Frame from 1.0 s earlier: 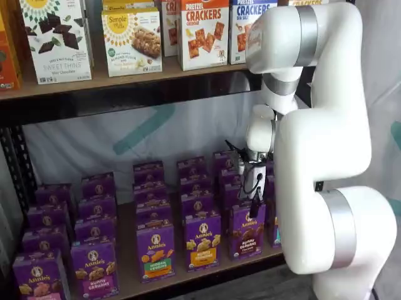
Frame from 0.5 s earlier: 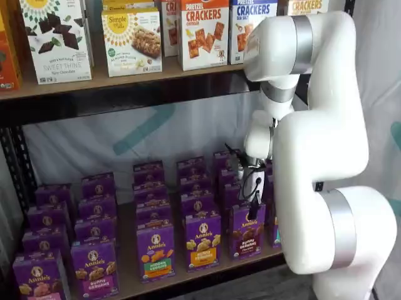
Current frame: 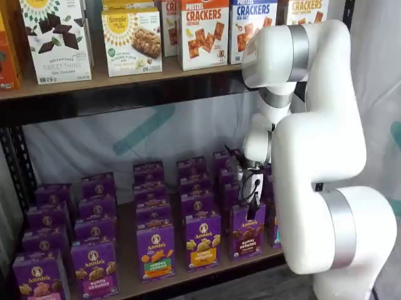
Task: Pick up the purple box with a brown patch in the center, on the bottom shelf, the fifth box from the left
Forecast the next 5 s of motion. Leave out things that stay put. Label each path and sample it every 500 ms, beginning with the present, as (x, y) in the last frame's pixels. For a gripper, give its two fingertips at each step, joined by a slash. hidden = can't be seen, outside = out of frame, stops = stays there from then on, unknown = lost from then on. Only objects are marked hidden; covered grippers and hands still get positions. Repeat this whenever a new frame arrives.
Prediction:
purple chocolate Bunny Grahams box: (247, 232) (247, 232) (247, 232) (247, 232) (247, 232) (247, 232) (247, 232) (248, 233) (248, 234) (249, 236) (253, 241)
robot gripper: (250, 219)/(244, 206) (251, 220)/(245, 207) (251, 222)/(246, 210) (250, 225)/(245, 213) (248, 226)/(244, 216) (247, 226)/(245, 219) (247, 225)/(244, 219) (248, 225)/(245, 219) (248, 225)/(245, 220) (248, 227)/(246, 222) (251, 231)/(249, 226)

